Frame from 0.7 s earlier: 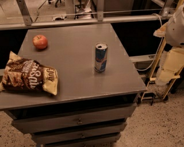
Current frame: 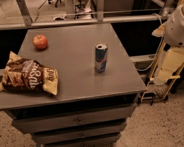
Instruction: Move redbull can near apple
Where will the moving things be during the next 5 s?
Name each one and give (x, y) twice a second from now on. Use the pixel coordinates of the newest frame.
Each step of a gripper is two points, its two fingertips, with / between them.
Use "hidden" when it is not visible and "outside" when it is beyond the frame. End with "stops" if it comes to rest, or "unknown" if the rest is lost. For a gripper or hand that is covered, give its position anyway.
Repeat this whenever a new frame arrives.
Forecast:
Red Bull can: (101, 57) (101, 57) (101, 57) (101, 57) (100, 57) (100, 57) (99, 57) (98, 56) (97, 53) (90, 39) (79, 33)
robot gripper: (156, 83)/(154, 34) (134, 76)/(135, 32) (112, 70)/(116, 31) (97, 65)/(104, 32) (97, 63)/(102, 38) (97, 62)/(101, 44) (97, 60)/(100, 47) (96, 58)/(99, 47) (95, 54)/(97, 43) (88, 40)/(90, 30) (77, 33)/(80, 24)

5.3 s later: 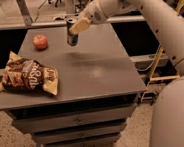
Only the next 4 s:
Red Bull can: (72, 31) (68, 31) (65, 31) (61, 29) (57, 30) (55, 32) (55, 34) (54, 35) (53, 35)
robot gripper: (70, 31)/(73, 22) (65, 31)/(68, 23) (62, 30)/(65, 22) (58, 28)/(61, 21) (53, 28)/(56, 21) (50, 30)/(54, 23) (50, 32)/(54, 24) (49, 33)/(54, 23) (54, 30)/(60, 16)

